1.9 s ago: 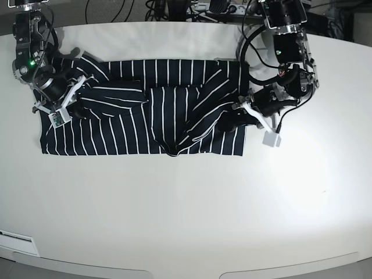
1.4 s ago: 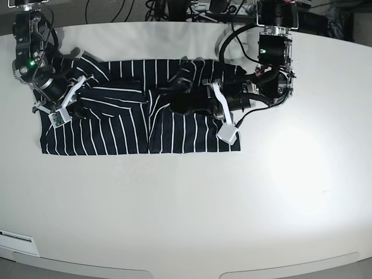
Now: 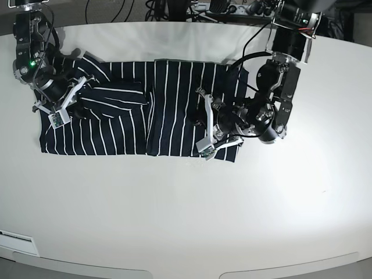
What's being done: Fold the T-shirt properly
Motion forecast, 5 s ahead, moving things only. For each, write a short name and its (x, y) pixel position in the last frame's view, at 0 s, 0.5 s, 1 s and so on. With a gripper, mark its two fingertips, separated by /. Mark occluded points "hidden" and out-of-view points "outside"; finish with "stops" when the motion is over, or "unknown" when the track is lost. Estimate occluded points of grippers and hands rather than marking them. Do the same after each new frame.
navy T-shirt with white stripes: (142, 108) (150, 110) (168, 109) (179, 109) (179, 109) (169, 111) (144, 118) (126, 124) (135, 123) (143, 125) (146, 126)
robot's left gripper: (190, 117)/(189, 116) (203, 114)/(203, 114) (230, 109)/(230, 109) (241, 111)/(241, 111) (241, 112)/(241, 111) (239, 143)/(228, 132) (260, 142)/(248, 133) (257, 129)/(246, 119) (256, 129)/(245, 120) (252, 127)/(248, 125) (248, 125)/(248, 125)
robot's right gripper: (89, 105)/(89, 105) (87, 127)/(73, 132) (51, 120)/(40, 118) (88, 115)/(79, 115) (113, 109)/(106, 111) (85, 122)/(84, 123) (26, 160)/(25, 160) (117, 145)/(116, 147) (154, 139)/(150, 145) (175, 116)/(166, 140) (170, 105)/(157, 128)

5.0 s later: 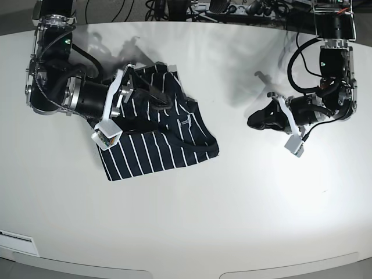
navy T-shirt with white stripes: (146, 126) (146, 126) (146, 126) (147, 124) (148, 121) (149, 120) (149, 119) (149, 115) (154, 112) (151, 114) (150, 118)
robot's left gripper: (248, 125)/(248, 125) (248, 125)/(248, 125) (248, 125)/(248, 125) (248, 125)/(248, 125) (246, 127)/(246, 127) (240, 127)/(240, 127) (179, 85)/(179, 84) (185, 78)/(185, 78) (211, 119)/(211, 118) (201, 95)/(201, 95) (194, 106)/(193, 106)
robot's right gripper: (170, 105)/(157, 128) (167, 95)/(151, 114) (170, 97)/(160, 108) (177, 87)/(176, 88) (188, 58)/(181, 77) (168, 146)/(167, 147) (149, 186)/(148, 187) (134, 166)/(133, 167) (119, 139)/(119, 140) (90, 145)/(89, 146) (109, 108)/(109, 109)

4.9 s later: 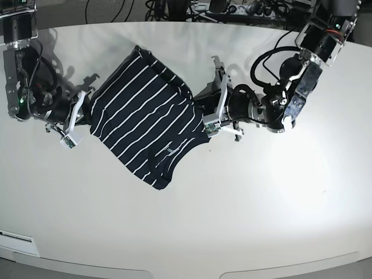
navy T-shirt with white stripes: (149, 117) (157, 122) (162, 124) stops
robot's left gripper: (195, 99)/(194, 98) (202, 137)/(202, 136) (212, 169)/(212, 168) (169, 115)/(169, 115) (192, 116)/(191, 116) (202, 156)/(202, 156) (234, 68)/(234, 67) outside outside outside (217, 2)/(217, 2)
robot's right gripper: (104, 118)/(104, 118) (133, 87)/(133, 88) (97, 132)/(96, 133) (135, 105)/(134, 106) (122, 87)/(121, 87) (105, 124)/(104, 125) (72, 74)/(71, 75) (74, 2)/(74, 3) outside outside outside

